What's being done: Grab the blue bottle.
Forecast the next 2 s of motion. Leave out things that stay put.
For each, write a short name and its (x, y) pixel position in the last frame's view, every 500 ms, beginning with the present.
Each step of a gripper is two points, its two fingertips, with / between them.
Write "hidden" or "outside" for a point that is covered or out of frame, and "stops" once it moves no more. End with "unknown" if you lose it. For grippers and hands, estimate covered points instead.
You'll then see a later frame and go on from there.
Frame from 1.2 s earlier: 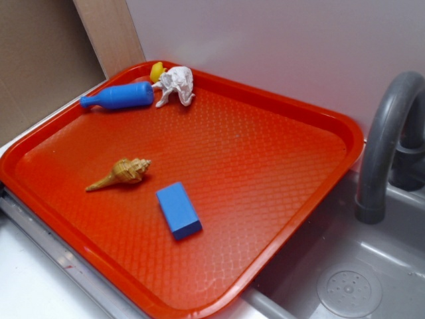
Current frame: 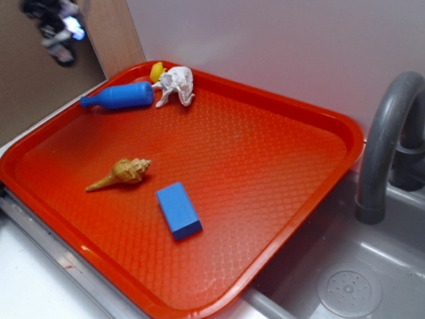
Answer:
blue toy bottle: (122, 96) (122, 96) (107, 96) (89, 96) (72, 96)
robot's right gripper: (82, 39)/(79, 61) (140, 82)/(131, 103) (144, 100)/(137, 118) (144, 103)/(139, 120) (110, 89)/(122, 105)

